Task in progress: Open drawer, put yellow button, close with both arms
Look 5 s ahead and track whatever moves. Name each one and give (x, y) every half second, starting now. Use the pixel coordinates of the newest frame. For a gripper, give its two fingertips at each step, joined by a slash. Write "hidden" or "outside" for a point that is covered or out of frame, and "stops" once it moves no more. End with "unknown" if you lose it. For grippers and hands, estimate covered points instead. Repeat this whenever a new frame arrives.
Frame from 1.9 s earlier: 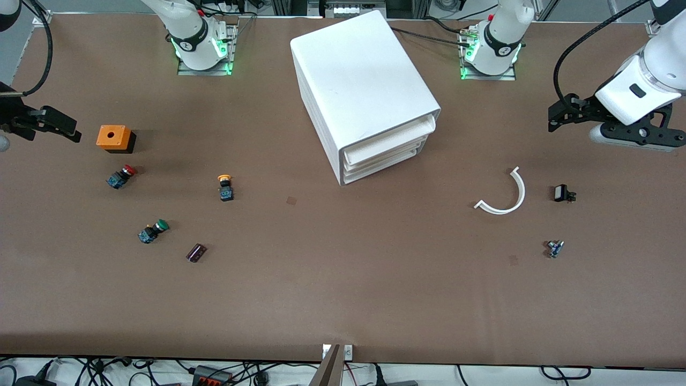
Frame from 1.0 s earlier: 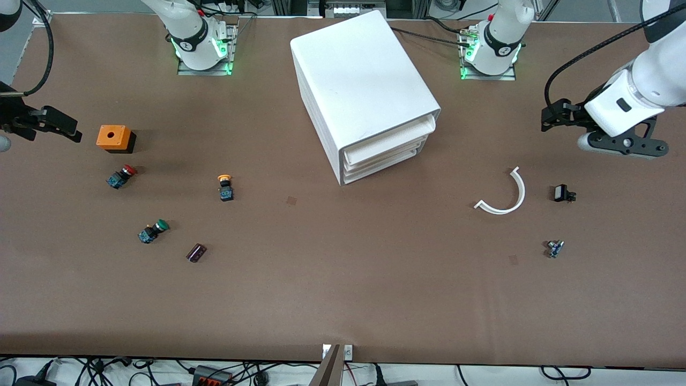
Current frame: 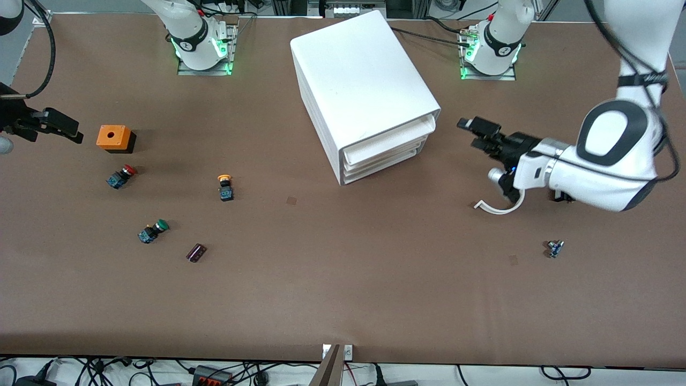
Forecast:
yellow push button: (225, 188) (225, 188) (225, 188) (225, 188) (225, 188) (225, 188) (221, 188) (217, 189) (214, 189) (222, 183) (274, 167)
white drawer: (372, 101) (372, 101) (372, 101) (372, 101) (373, 103) (376, 113) (384, 131) (392, 149) (400, 166) stops
robot's left gripper: (459, 124)/(471, 142) (437, 135)/(439, 153) (427, 134)/(425, 151) (416, 131)/(416, 142) (412, 133)/(412, 136) (415, 146)/(415, 149) (435, 179)/(436, 182) (443, 191)/(444, 196) (461, 186)/(471, 195) (494, 190)/(523, 202) (515, 193)/(550, 205)
robot's right gripper: (37, 138)/(79, 140) (80, 156)/(119, 155) (154, 186)/(187, 179) (184, 198)/(213, 189) (196, 194)/(224, 185) (209, 195)/(235, 186) (211, 192)/(235, 183) (218, 190)/(229, 186) (203, 197)/(217, 194) (213, 182)/(227, 184) (270, 160)/(281, 170)

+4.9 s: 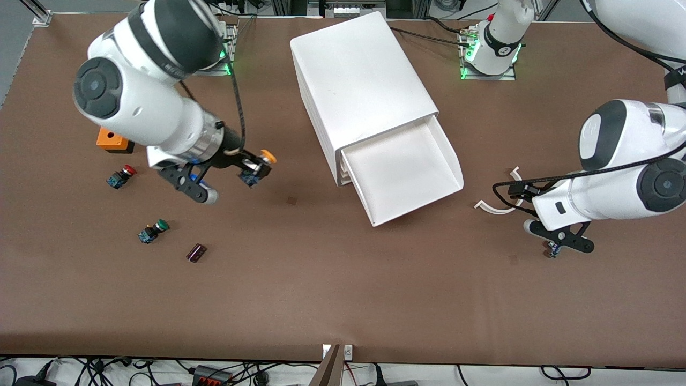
yellow push button: (258, 168) (322, 164) (369, 159) (381, 162) (390, 165) stops
robot's left gripper: (514, 194)/(549, 207) (537, 152)/(576, 163) (560, 132)/(604, 135) (555, 138)/(597, 139) (555, 136)/(599, 139) (555, 136)/(599, 138) (554, 136)/(598, 139) (542, 145)/(581, 142) (493, 193)/(526, 185) (428, 218)/(461, 209) (417, 220)/(447, 207)
robot's right gripper: (253, 165)/(265, 172) (320, 158)/(328, 170) (369, 153)/(374, 166) (384, 156)/(388, 169) (390, 160)/(393, 172) (396, 162)/(400, 175) (392, 155)/(400, 184) (371, 158)/(376, 192) (300, 167)/(318, 198) (216, 189)/(244, 213) (170, 199)/(202, 219)

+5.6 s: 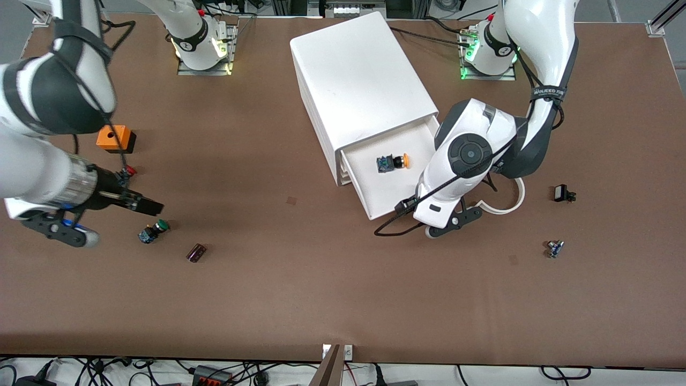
yellow push button: (393, 163) (381, 142) hidden hidden hidden hidden hidden hidden hidden hidden hidden
white drawer: (397, 161) (386, 137) (377, 117) (371, 99) stops
robot's left gripper: (405, 210)/(435, 197) (388, 187)/(417, 176) (378, 169)/(408, 158) (373, 156)/(403, 147) (371, 153)/(401, 144) (383, 164)/(414, 153) (444, 194)/(479, 186) (520, 185)/(561, 186) (588, 138)/(633, 145) (574, 137)/(620, 146) (573, 138)/(619, 147)
robot's right gripper: (124, 194)/(158, 208) (51, 181)/(88, 189) (4, 162)/(47, 166) (12, 158)/(56, 161) (28, 145)/(71, 147) (30, 142)/(73, 144) (29, 137)/(72, 140) stops

